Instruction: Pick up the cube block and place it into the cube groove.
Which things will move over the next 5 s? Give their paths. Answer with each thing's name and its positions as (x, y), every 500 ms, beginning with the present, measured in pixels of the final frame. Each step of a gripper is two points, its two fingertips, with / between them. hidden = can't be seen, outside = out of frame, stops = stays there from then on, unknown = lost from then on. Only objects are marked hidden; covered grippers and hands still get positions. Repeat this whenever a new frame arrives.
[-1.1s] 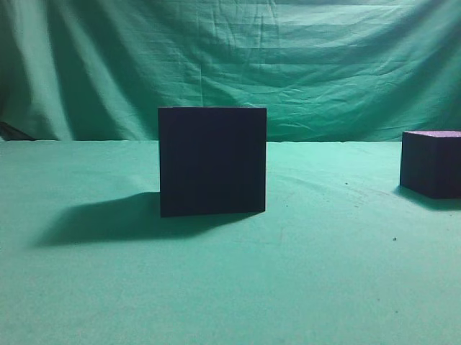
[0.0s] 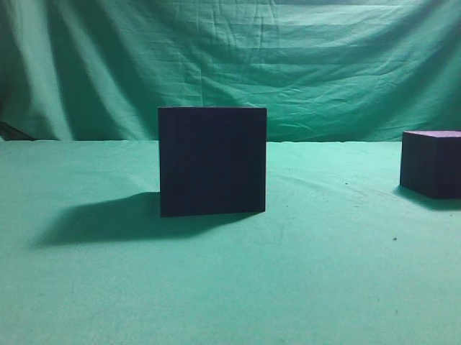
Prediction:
small purple cube block: (439, 164) (439, 164) (439, 164) (439, 164) (439, 164) (438, 145) (331, 60) (275, 44) (247, 57) (223, 69) (217, 75)
robot gripper: outside outside outside outside (421, 147)/(460, 144) (422, 144)/(460, 140) (305, 62)/(370, 64) (242, 44)/(319, 48) (213, 57)/(290, 61) (187, 69)/(267, 72) (179, 78)/(261, 79)

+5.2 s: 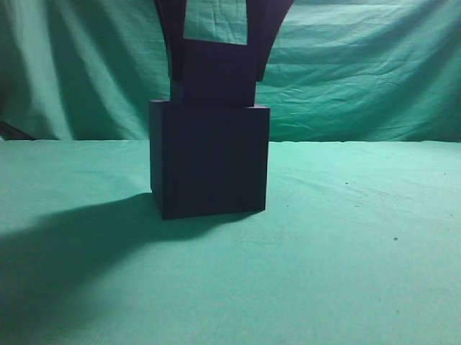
small purple cube block: (215, 77) (216, 101) hidden hidden hidden hidden hidden hidden hidden hidden hidden
robot gripper: (176, 81)/(259, 82) (176, 103)/(260, 98) outside outside outside outside outside outside outside outside outside

